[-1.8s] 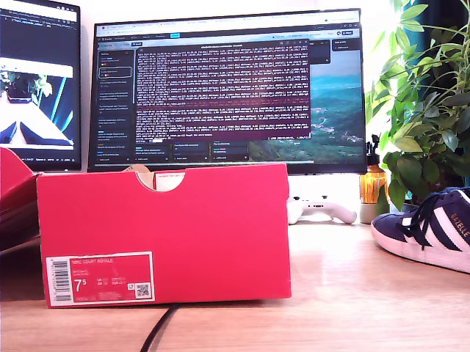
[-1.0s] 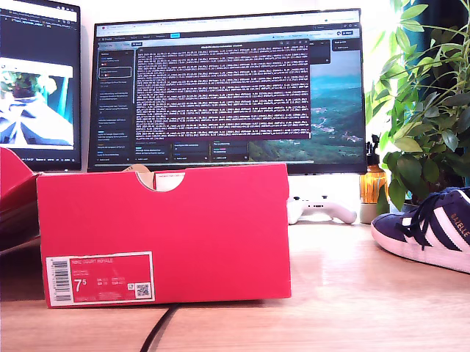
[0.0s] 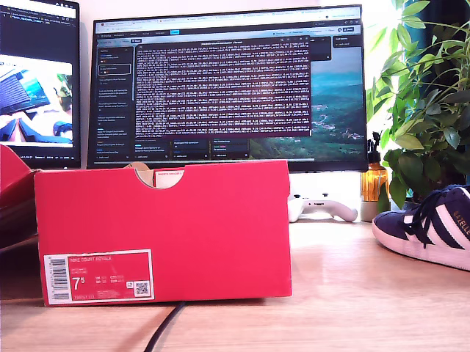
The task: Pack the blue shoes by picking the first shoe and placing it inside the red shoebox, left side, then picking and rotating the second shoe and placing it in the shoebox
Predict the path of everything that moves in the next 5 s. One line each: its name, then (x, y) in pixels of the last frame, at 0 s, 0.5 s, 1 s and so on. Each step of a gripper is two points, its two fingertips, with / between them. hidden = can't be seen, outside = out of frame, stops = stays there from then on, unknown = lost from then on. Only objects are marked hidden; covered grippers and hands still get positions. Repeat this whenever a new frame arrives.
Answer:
blue sneaker with white stripes: (441, 229) (441, 229) (441, 229) (441, 229) (441, 229) (445, 231) (440, 223) (382, 165) (284, 92) (220, 116) (205, 155)
red shoebox: (155, 230) (155, 230) (155, 230) (154, 228) (153, 226) (153, 225) (154, 224) (154, 224) (154, 224) (158, 224) (172, 222)
left gripper: outside outside outside outside (32, 253)/(40, 246) (34, 253)/(42, 246) (36, 253)/(44, 246) (37, 253)/(45, 246) (37, 253)/(45, 246) (43, 252)/(51, 245) (66, 247)/(73, 241)
right gripper: outside outside outside outside outside outside (447, 218)/(453, 211) (349, 158)/(369, 156) (258, 72)/(276, 78) (198, 91)/(214, 99) (180, 131)/(194, 141)

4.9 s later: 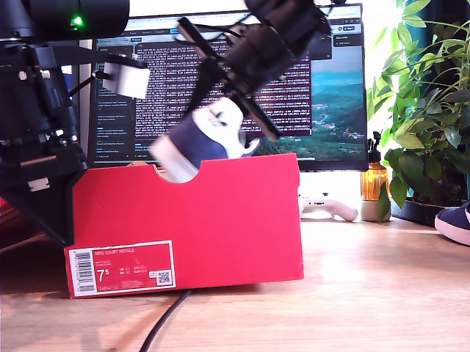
blue sneaker with white stripes: (207, 150) (197, 173) (187, 196) (180, 224) hidden hidden hidden hidden hidden hidden hidden
blue sneaker with white stripes: (461, 224) (461, 224) (461, 224) (461, 224) (461, 224) (461, 224) (461, 224) (461, 224) (461, 224) (461, 224) (459, 211)
red shoebox: (172, 221) (171, 223) (170, 225) (163, 226) stops
right gripper: (183, 126)/(197, 136) (167, 150)/(182, 160) (152, 174)/(166, 183) (133, 157)/(158, 175) (195, 120)/(223, 147) (337, 114)/(369, 125) (435, 126)/(452, 123) outside outside outside outside

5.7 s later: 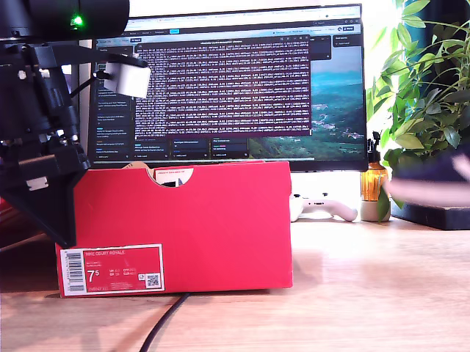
blue sneaker with white stripes: (454, 178) (422, 11) (354, 4) (284, 27) (231, 102) (229, 143) (238, 186) (237, 200) hidden hidden hidden
left gripper: (68, 248)/(76, 243) (68, 248)/(76, 243) (68, 248)/(76, 243) (72, 246)/(80, 241) (76, 245)/(84, 240) (76, 245)/(84, 240) (75, 246)/(83, 241) (75, 246)/(83, 241) (75, 246)/(83, 241) (86, 245)/(94, 240) (60, 259)/(68, 254)
right gripper: outside outside outside outside (238, 92)/(247, 97) (232, 131)/(241, 136) (235, 169)/(244, 172) (228, 176)/(237, 179) (226, 180)/(235, 183) (234, 113)/(240, 114) (308, 103)/(314, 104)

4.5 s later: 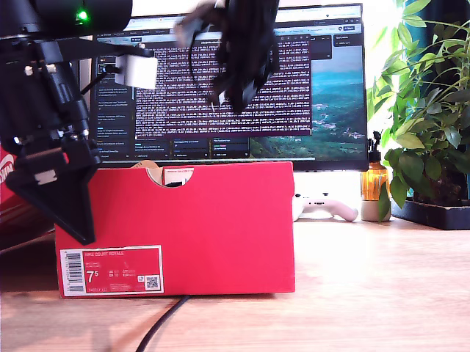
left gripper: (86, 245)/(94, 240) (60, 259)/(68, 254) (41, 212)/(50, 208) (52, 139)/(60, 135) outside outside outside outside outside outside outside
right gripper: (234, 113)/(240, 114) (308, 103)/(314, 104) (334, 90)/(340, 91) (395, 108)/(401, 109) outside outside outside outside outside outside outside

